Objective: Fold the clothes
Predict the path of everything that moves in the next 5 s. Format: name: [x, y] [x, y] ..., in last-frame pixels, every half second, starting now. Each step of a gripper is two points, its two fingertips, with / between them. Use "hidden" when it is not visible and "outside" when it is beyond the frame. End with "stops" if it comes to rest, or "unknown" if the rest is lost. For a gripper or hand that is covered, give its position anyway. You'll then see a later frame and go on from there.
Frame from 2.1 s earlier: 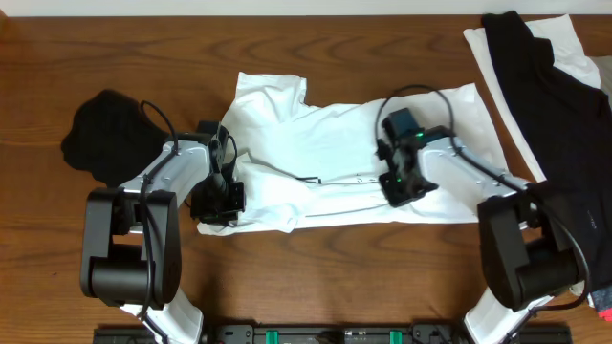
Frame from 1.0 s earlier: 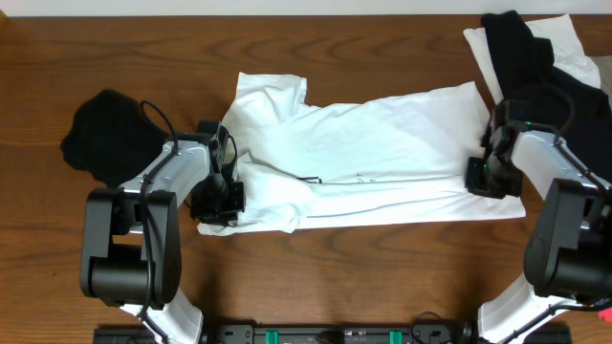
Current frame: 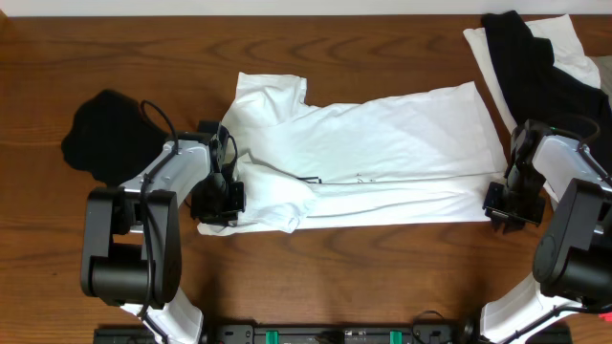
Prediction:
robot's left gripper: [231, 224]/[237, 223] [231, 225]/[235, 225] [210, 202]/[241, 199] [198, 100]/[245, 98] [209, 88]/[249, 88] [225, 95]/[250, 94] [237, 96]/[261, 95] [249, 96]/[252, 96] [246, 89]/[247, 89] [245, 94]/[246, 94] [245, 94]/[246, 94]
robot's right gripper: [498, 230]/[503, 232] [495, 227]/[498, 228] [500, 165]/[514, 170] [464, 119]/[507, 123] [462, 128]/[503, 131] [463, 131]/[501, 134] [464, 131]/[500, 134] [468, 129]/[500, 131] [465, 101]/[502, 103] [448, 93]/[480, 94] [447, 88]/[475, 90]

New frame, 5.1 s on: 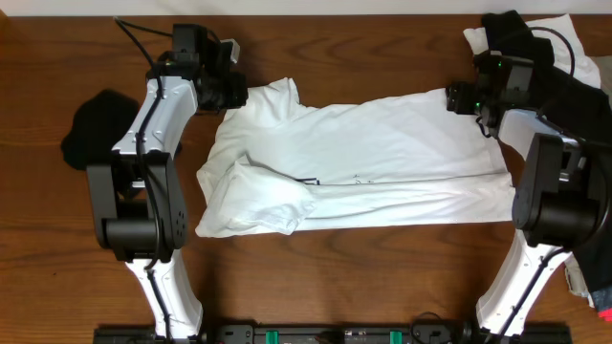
robot's left gripper: [245, 94]/[246, 94] [245, 94]/[246, 94] [237, 98]/[237, 98] [233, 110]/[234, 110] [233, 121]/[234, 121] stops
robot's right gripper: [447, 89]/[474, 91] [461, 92]/[462, 92] [479, 90]/[482, 91] [486, 110]/[490, 111] [500, 119]/[509, 122] [478, 120]/[490, 124] [472, 120]/[479, 124] [471, 112]/[480, 116] [471, 110]/[480, 113] [475, 111]/[475, 111] [484, 101]/[484, 101]

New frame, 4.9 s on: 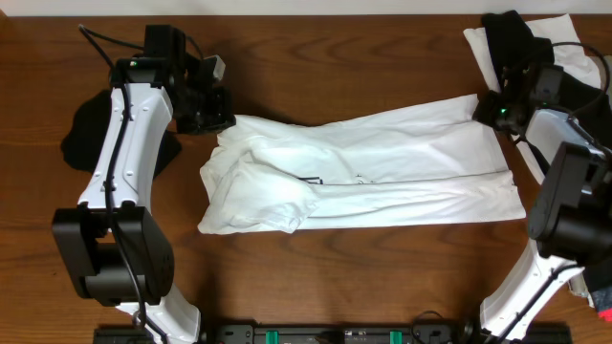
robot's right gripper: [479, 107]/[479, 107] [488, 102]/[488, 102] [482, 110]/[488, 113] [469, 112]/[477, 114] [463, 113]/[473, 116] [464, 112]/[470, 114] [465, 112]/[465, 112] [491, 96]/[491, 96] [477, 97]/[495, 103] [458, 95]/[474, 99] [457, 95]/[473, 100]

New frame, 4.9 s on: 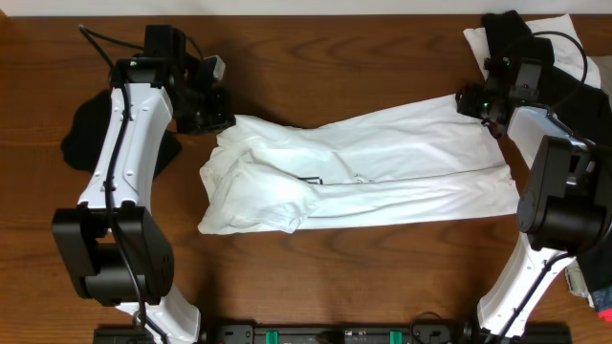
white t-shirt: [361, 167] [361, 167] [362, 167] [363, 168] [363, 169] [364, 174] [366, 181] [366, 185] stops
robot's left gripper: [233, 121]/[234, 121] [233, 121]/[234, 121] [233, 121]/[234, 121] [233, 121]/[234, 121] [233, 122]/[234, 122] [232, 146]/[233, 146] [228, 164]/[229, 164] [229, 175]/[230, 175] [229, 176]/[230, 175] [229, 181]/[230, 181] [233, 190]/[235, 189]
robot's right gripper: [457, 95]/[473, 99] [458, 97]/[470, 100] [465, 103]/[465, 103] [483, 107]/[483, 107] [488, 110]/[488, 110] [501, 129]/[501, 129] [514, 143]/[514, 143] [515, 146]/[516, 147] [515, 148]/[519, 150] [509, 148]/[514, 149] [506, 148]/[511, 149]

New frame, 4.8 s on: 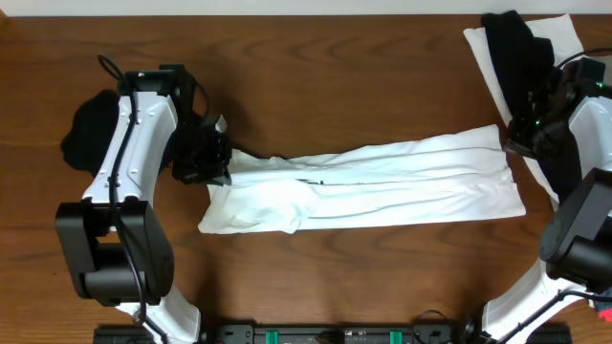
white t-shirt: [366, 185] [367, 186] [367, 186] [367, 186] [367, 186] [367, 186] [367, 186] [367, 186] [375, 182] [381, 180] [381, 180]
robot's left gripper: [229, 182]/[230, 182] [239, 209]/[240, 209] [219, 220]/[251, 214] [238, 191]/[243, 190] [249, 190]/[253, 189] [248, 191]/[253, 190] [248, 191]/[253, 190] [248, 191]/[253, 191] [247, 198]/[251, 197] stops
robot's right gripper: [507, 147]/[511, 149] [506, 147]/[511, 149] [506, 147]/[510, 149] [505, 151]/[509, 153] [516, 156]/[537, 168] [495, 166]/[517, 180] [494, 166]/[514, 180] [489, 172]/[489, 172] [506, 156]/[506, 156] [512, 155]/[513, 155] [506, 151]/[525, 163]

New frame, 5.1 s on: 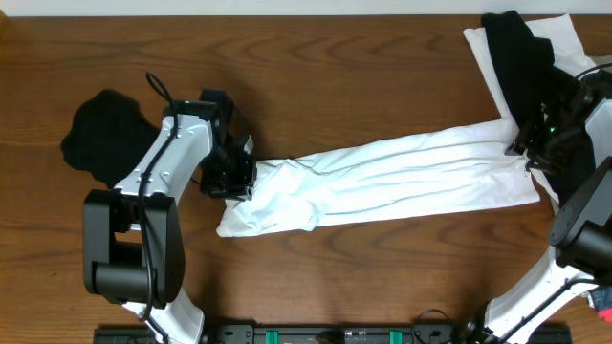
white t-shirt: [381, 180] [381, 180] [379, 179] [378, 178] [378, 178] [378, 178] [377, 178] [379, 178] [371, 179] [346, 185] [339, 187]
robot's left gripper: [247, 197]/[252, 197] [247, 197]/[252, 196] [248, 195]/[252, 195] [248, 194]/[252, 194] [248, 194]/[252, 194] [248, 195]/[252, 194] [248, 195]/[252, 194] [248, 196]/[251, 196] [240, 183]/[243, 183] stops
robot's right gripper: [508, 153]/[527, 165] [516, 167]/[516, 167] [506, 139]/[506, 139] [497, 128]/[507, 134] [504, 138]/[523, 148] [502, 144]/[525, 156] [502, 153]/[502, 153] [506, 152]/[506, 152] [490, 133]/[490, 133] [402, 151]/[402, 151] [369, 177]/[372, 177]

